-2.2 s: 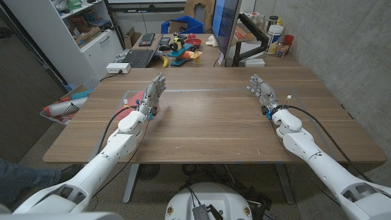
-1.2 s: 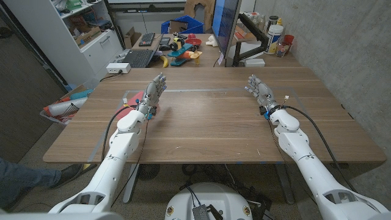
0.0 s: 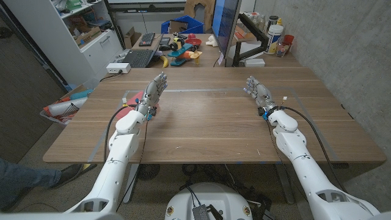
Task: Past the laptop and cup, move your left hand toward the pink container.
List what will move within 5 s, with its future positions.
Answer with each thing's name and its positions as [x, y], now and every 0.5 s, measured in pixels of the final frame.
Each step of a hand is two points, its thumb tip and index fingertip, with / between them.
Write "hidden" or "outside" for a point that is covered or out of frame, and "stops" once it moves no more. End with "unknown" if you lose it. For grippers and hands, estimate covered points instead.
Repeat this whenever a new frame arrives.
left robot hand: [163, 72]/[166, 76] [161, 73]/[164, 75] [159, 73]/[162, 76] [157, 74]/[159, 76] [155, 75]/[156, 78] [153, 76]/[154, 79] [151, 77]/[151, 80] [149, 77]/[148, 80] [147, 78]/[144, 81] [144, 79]/[141, 82] [141, 79]/[137, 82]

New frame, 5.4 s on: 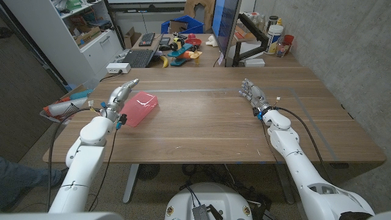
left robot hand: [138, 80]/[134, 82] [139, 81]/[134, 81] [138, 81]/[133, 81] [137, 82]/[131, 82] [136, 83]/[128, 82] [136, 84]/[127, 83] [136, 86]/[127, 84] [136, 87]/[126, 84] [137, 89]/[126, 85] stops

